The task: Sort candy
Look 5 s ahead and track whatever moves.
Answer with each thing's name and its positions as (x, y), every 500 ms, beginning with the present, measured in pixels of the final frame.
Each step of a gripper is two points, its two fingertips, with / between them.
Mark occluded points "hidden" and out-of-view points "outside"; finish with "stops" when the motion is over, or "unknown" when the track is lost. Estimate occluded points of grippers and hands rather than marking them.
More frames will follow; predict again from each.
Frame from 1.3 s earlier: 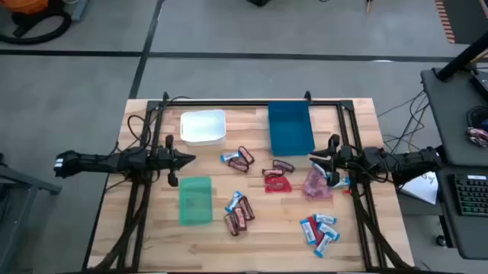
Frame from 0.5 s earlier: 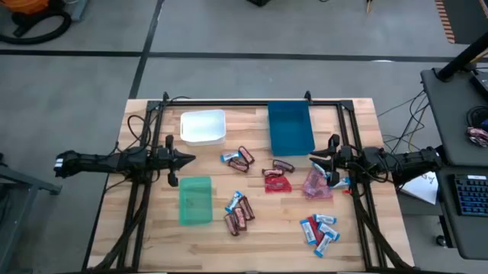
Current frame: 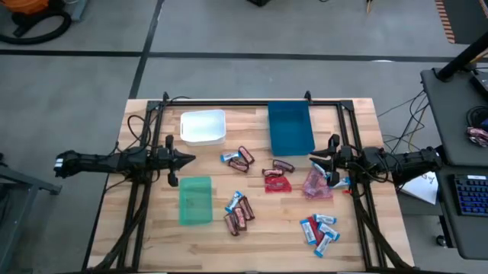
robot's left gripper: (196, 158)/(196, 158) (196, 158)/(196, 158) (193, 151)/(193, 151) (199, 159)/(199, 159) (214, 168)/(214, 168) (223, 185)/(223, 185) (228, 192)/(228, 193) (228, 192)/(231, 199) (231, 194)/(235, 202) stops

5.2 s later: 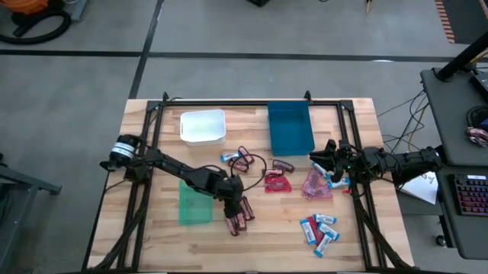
blue and white candy bar: hidden hidden hidden (236, 188) (214, 148) hidden hidden (198, 126) stops
robot's left gripper: (234, 193)/(237, 201) (235, 197)/(236, 198) (237, 196)/(237, 196) (238, 186)/(238, 186) (214, 143)/(214, 143) (192, 117)/(192, 117) (190, 119)/(193, 122) (204, 123)/(207, 127) (215, 155)/(214, 159) stops
robot's right gripper: (308, 159)/(308, 156) (308, 159)/(308, 156) (308, 159)/(308, 156) (308, 159)/(308, 156) (310, 157)/(309, 154) (310, 157)/(309, 154) (310, 157)/(309, 154) (311, 147)/(311, 145) (304, 155)/(305, 154) (304, 169)/(307, 168) (310, 182)/(313, 180)

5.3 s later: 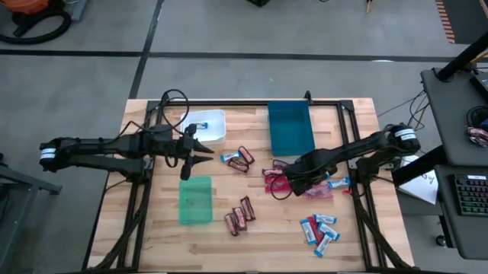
red and pink candy packet: (312, 181) (312, 181) (312, 181) (310, 180) (297, 169) (285, 139) (267, 146) (257, 169) (255, 179) (254, 176) (252, 172)
robot's left gripper: (214, 153)/(213, 158) (213, 154)/(213, 159) (213, 154)/(213, 158) (213, 154)/(213, 158) (214, 153)/(214, 157) (215, 151)/(215, 156) (219, 151)/(219, 156) (236, 156)/(232, 168) (248, 160)/(241, 173) (250, 169)/(247, 174) (247, 167)/(247, 168)
robot's right gripper: (308, 186)/(314, 182) (302, 185)/(311, 181) (302, 183)/(309, 181) (302, 181)/(302, 181) (295, 177)/(295, 177) (276, 142)/(276, 142) (260, 138)/(260, 138) (261, 180)/(261, 180) (259, 180)/(258, 179) (256, 176)/(256, 176) (255, 174)/(254, 172)

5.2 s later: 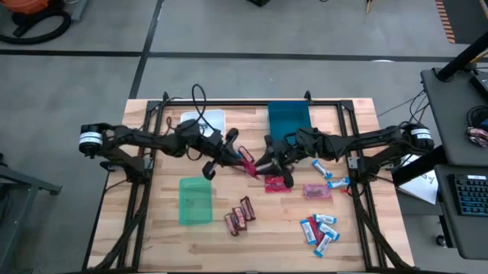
red and pink candy packet: (250, 168) (246, 154) (250, 151) (253, 150) (255, 146) (262, 143) stops
robot's left gripper: (245, 164)/(245, 164) (239, 147)/(239, 147) (248, 148)/(248, 148) (249, 148)/(249, 148) (247, 140)/(248, 145) (242, 132)/(243, 138) (244, 132)/(245, 138) (255, 138)/(256, 144) (259, 142)/(260, 152) (261, 142)/(263, 153) (262, 140)/(264, 151)
robot's right gripper: (255, 170)/(253, 164) (255, 155)/(256, 144) (253, 155)/(255, 145) (254, 150)/(254, 150) (257, 141)/(257, 141) (280, 125)/(280, 125) (277, 127)/(277, 127) (280, 127)/(280, 127) (281, 129)/(281, 129) stops

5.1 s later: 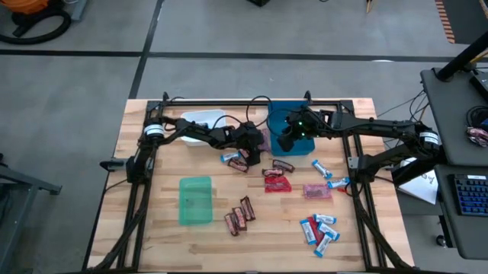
red and pink candy packet: (262, 142) (260, 140) (255, 142) (252, 148) (255, 148) (259, 146) (273, 131) (287, 125) (284, 129) stops
robot's left gripper: (262, 140)/(263, 150) (261, 146)/(261, 146) (258, 144)/(258, 144) (252, 152)/(252, 152) (254, 151)/(254, 151) (254, 150)/(254, 151) (250, 131)/(248, 139) (244, 131)/(243, 139) (236, 133)/(235, 141) (236, 133)/(234, 141) (235, 137)/(234, 145)
robot's right gripper: (282, 130)/(282, 130) (282, 130)/(282, 130) (269, 141)/(269, 141) (262, 156)/(262, 152) (256, 156)/(257, 146) (256, 150)/(256, 149) (271, 134)/(271, 134) (286, 126)/(286, 126) (284, 130)/(284, 130) (283, 129)/(286, 126) (279, 123)/(286, 119)

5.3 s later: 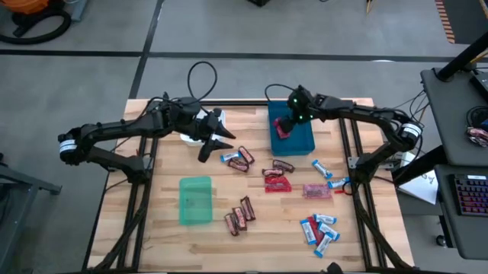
robot's left gripper: (235, 139)/(233, 147) (232, 160)/(230, 168) (230, 167)/(228, 175) (233, 175)/(231, 183) (241, 186)/(239, 196) (248, 192)/(243, 202) (250, 198)/(243, 207) (250, 201)/(243, 209) (249, 201)/(244, 206) (249, 202)/(247, 204) (249, 198)/(248, 200)
robot's right gripper: (283, 120)/(291, 115) (278, 137)/(283, 130) (279, 173)/(282, 164) (284, 202)/(284, 192) (291, 212)/(289, 201) (302, 212)/(300, 201) (304, 209)/(302, 198) stops

